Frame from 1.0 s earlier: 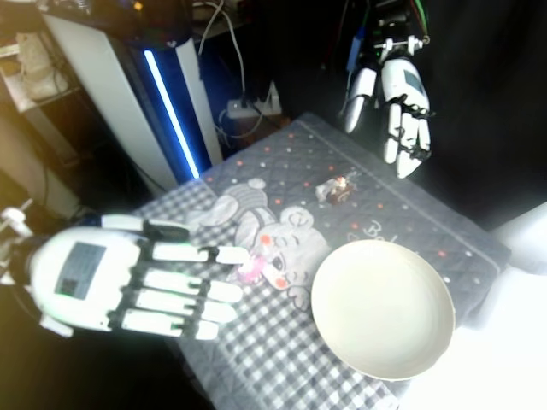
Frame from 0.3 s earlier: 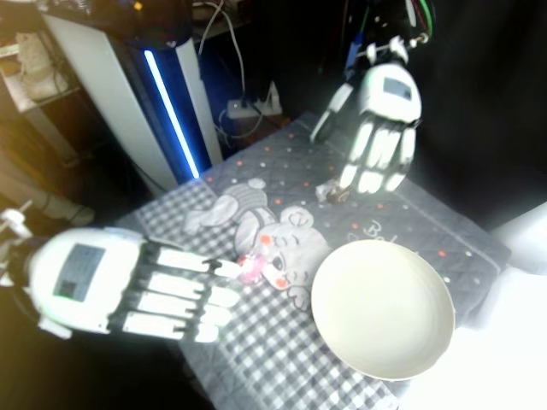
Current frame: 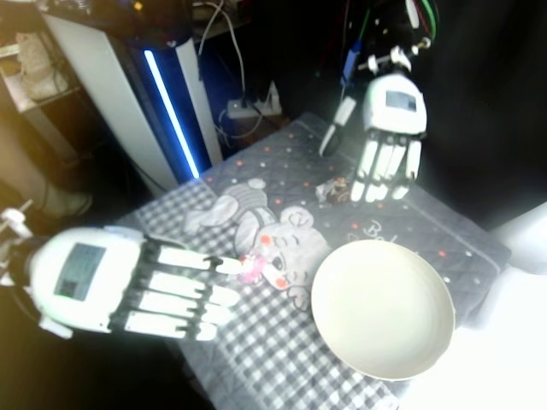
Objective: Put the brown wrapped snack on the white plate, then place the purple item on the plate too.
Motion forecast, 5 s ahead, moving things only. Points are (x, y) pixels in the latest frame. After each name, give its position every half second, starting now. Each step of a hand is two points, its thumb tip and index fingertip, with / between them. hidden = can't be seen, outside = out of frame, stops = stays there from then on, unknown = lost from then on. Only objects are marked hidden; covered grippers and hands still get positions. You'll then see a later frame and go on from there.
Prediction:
brown wrapped snack: (337, 190) (337, 190) (336, 188) (367, 203) (378, 230) (375, 265) (374, 279) stops
purple wrapped item: (250, 268) (250, 268) (250, 268) (250, 268) (250, 268) (250, 268) (250, 268) hidden hidden hidden (277, 277)
left robot hand: (185, 246)/(242, 267) (186, 245)/(242, 269) (184, 248)/(240, 272) (187, 253)/(241, 277) (194, 251)/(246, 272) (203, 245)/(254, 260) (237, 225)/(285, 232) (258, 238)/(298, 237) (260, 258)/(293, 259) (261, 266)/(293, 272) (263, 274)/(292, 285)
right robot hand: (323, 155)/(355, 200) (330, 170)/(356, 206) (337, 175)/(353, 202) (368, 189)/(383, 224) (368, 190)/(389, 229) (347, 181)/(378, 222) (345, 161)/(381, 196) (347, 151)/(383, 183) (343, 153)/(379, 186) (341, 155)/(376, 189) (339, 157)/(373, 191)

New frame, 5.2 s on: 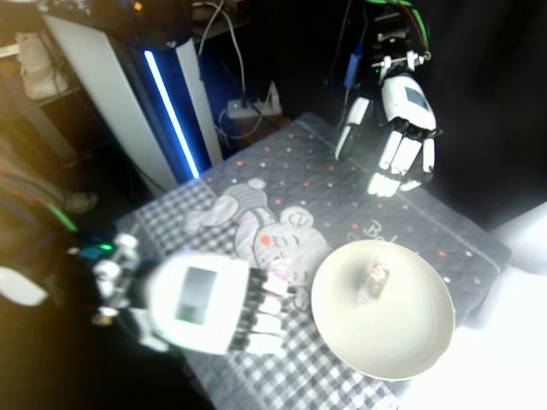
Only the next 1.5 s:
brown wrapped snack: (374, 279) (379, 279) (383, 279) (387, 278)
purple wrapped item: (277, 277) (321, 294) (365, 312) (409, 330)
left robot hand: (263, 278)/(291, 290) (255, 252)/(303, 263) (247, 226)/(314, 236) (238, 200)/(325, 208)
right robot hand: (338, 158)/(372, 192) (339, 148)/(376, 180) (340, 139)/(380, 168) (342, 129)/(384, 155)

